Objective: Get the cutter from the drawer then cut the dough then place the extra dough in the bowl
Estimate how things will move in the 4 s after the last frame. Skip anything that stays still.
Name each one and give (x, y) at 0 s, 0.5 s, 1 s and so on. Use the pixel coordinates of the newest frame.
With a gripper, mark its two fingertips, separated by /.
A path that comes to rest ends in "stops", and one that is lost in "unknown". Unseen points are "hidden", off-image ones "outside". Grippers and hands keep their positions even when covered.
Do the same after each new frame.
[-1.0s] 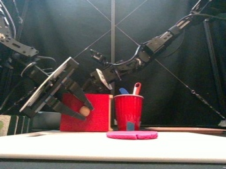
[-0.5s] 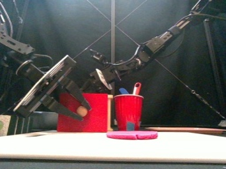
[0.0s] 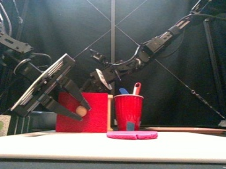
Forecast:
metal dough cutter: hidden hidden hidden hidden hidden hidden hidden (84, 100) (93, 79)
robot's left gripper: (68, 115)/(82, 99) (66, 117)/(85, 95) (44, 95)/(64, 68) (64, 58)/(64, 33) (54, 54)/(51, 34) (53, 56)/(50, 39) (51, 60)/(48, 43) (50, 62)/(47, 45) (49, 65)/(47, 47)
robot's right gripper: (78, 96)/(78, 96) (78, 95)/(78, 95) (77, 95)/(77, 95) (75, 73)/(75, 73) (84, 69)/(88, 76) (85, 84)/(89, 88) (84, 99)/(88, 101) (83, 96)/(84, 97) (86, 61)/(87, 62)

